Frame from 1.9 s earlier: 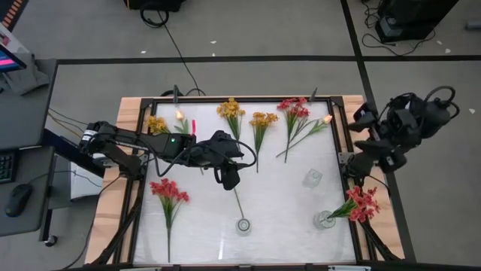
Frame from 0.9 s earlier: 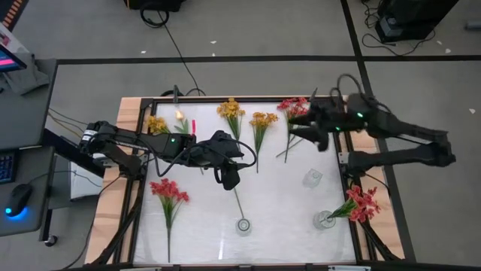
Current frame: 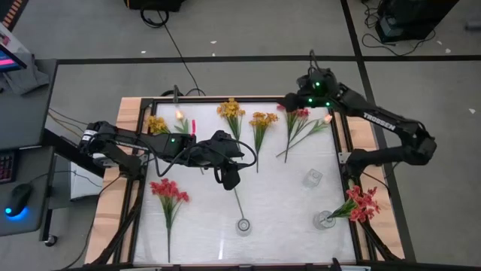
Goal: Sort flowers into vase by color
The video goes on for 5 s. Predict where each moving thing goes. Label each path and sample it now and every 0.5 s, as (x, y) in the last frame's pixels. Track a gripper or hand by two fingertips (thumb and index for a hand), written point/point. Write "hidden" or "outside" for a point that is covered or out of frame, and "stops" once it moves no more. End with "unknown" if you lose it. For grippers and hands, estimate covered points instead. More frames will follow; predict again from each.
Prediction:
red flower bunch with spreading leaves: (292, 123) (292, 123) (292, 123) (292, 123) (292, 123) (292, 123) (292, 123) (288, 126) (286, 124) (287, 109) (285, 95)
human hand: outside (316, 267)/(325, 264) (313, 266)/(322, 261) (306, 263)/(315, 258) (300, 262)/(309, 257) (294, 263)/(304, 257) (293, 263)/(304, 256) (293, 265)/(303, 259) (298, 266)/(308, 260) outside outside
robot's right gripper: (276, 101)/(282, 100) (279, 115)/(286, 114) (283, 123)/(289, 122) (283, 127)/(291, 126) (286, 130)/(293, 129) (283, 134)/(291, 133) (285, 134)/(291, 132) (288, 134)/(290, 133) (287, 134)/(287, 134) (288, 118)/(288, 118) (284, 105)/(285, 105)

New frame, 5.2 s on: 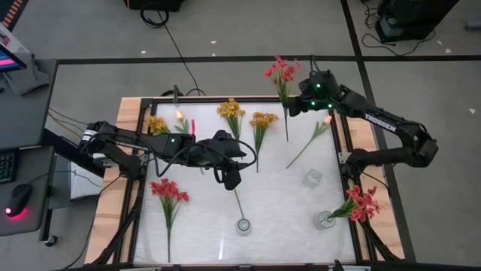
red flower bunch with spreading leaves: (283, 90) (287, 105) (301, 132) (321, 154) (347, 182) (359, 192) (354, 195) (352, 200) (352, 205) (347, 208) (342, 206)
compact red flower bunch: (355, 206) (355, 206) (355, 206) (355, 206) (355, 206) (355, 206) (355, 207) (355, 208) (356, 212) (355, 217) (353, 222)
round clear glass vase: (324, 220) (324, 220) (324, 220) (324, 220) (324, 220) (324, 220) (324, 220) (324, 220) (324, 220) (323, 224) (320, 233)
robot's right gripper: (283, 104)/(284, 104) (287, 120)/(287, 120) (308, 152)/(308, 152) (326, 173)/(326, 173) (344, 195)/(344, 195) (366, 209)/(366, 209) (348, 210)/(348, 210) (348, 213)/(348, 213) (350, 217)/(349, 217) (342, 217)/(342, 216) (341, 216)/(340, 215)

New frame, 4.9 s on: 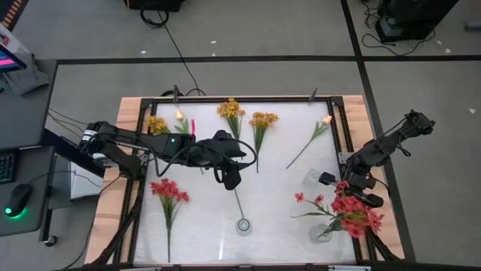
red flower bunch with spreading leaves: (342, 207) (342, 202) (350, 197) (346, 198) (345, 201) (347, 203) (349, 206) (355, 215) (354, 220) (350, 224) (345, 223)
compact red flower bunch: (353, 222) (352, 221) (352, 221) (352, 221) (352, 222) (352, 223) (352, 223) (354, 231) (353, 237) (353, 241) (352, 242)
robot's right gripper: (341, 216)/(340, 216) (340, 213)/(340, 212) (345, 209)/(345, 209) (349, 208)/(349, 208) (340, 212)/(340, 211) (344, 214)/(343, 214) (346, 215)/(345, 215) (353, 222)/(352, 222) (348, 221)/(348, 221) (348, 228)/(348, 228) (344, 227)/(343, 227)

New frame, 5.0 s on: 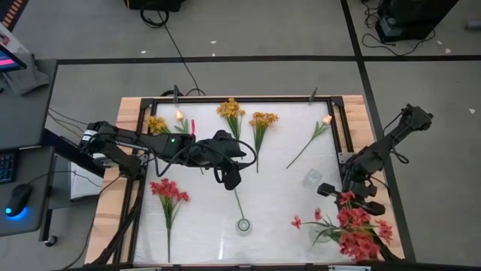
red flower bunch with spreading leaves: (345, 223) (339, 216) (337, 218) (337, 219) (336, 223) (338, 228) (335, 238) (332, 245) stops
robot's right gripper: (344, 227)/(343, 227) (338, 223)/(337, 223) (337, 226)/(337, 226) (337, 227)/(336, 226) (336, 228)/(334, 227) (340, 230)/(337, 229) (342, 231)/(333, 228) (338, 228)/(328, 224) (328, 218)/(319, 213) (324, 206)/(315, 200) (328, 191)/(319, 185)

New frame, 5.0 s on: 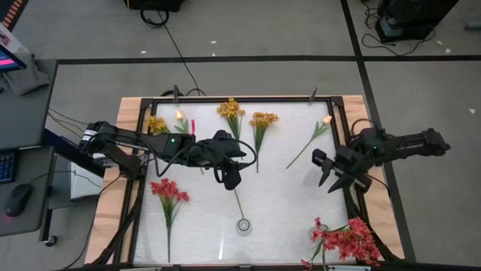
robot's right gripper: (328, 191)/(319, 185) (332, 162)/(324, 155) (333, 116)/(329, 108) (319, 82)/(322, 78) (303, 66)/(309, 64) (302, 52)/(309, 52) (298, 77)/(305, 78) (303, 103)/(310, 103) (303, 103)/(311, 104) (313, 125)/(320, 127) (298, 140)/(305, 144)

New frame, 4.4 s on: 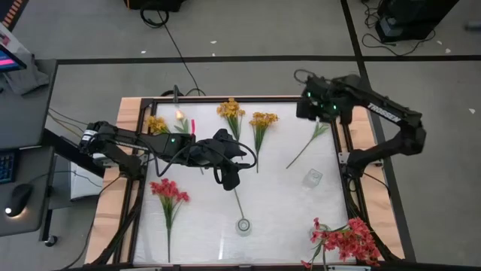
pale peach tulip: (312, 139) (312, 139) (312, 139) (312, 139) (312, 139) (312, 139) (312, 139) (309, 137) (304, 121) (303, 105) (318, 104)
robot's right gripper: (312, 121)/(320, 122) (299, 137)/(305, 141) (305, 144)/(309, 150) (305, 143)/(309, 149) (308, 142)/(312, 147) (304, 142)/(308, 146) (305, 145)/(308, 147) (303, 145)/(303, 145) (300, 127)/(300, 127) (300, 112)/(300, 112) (317, 113)/(317, 113)

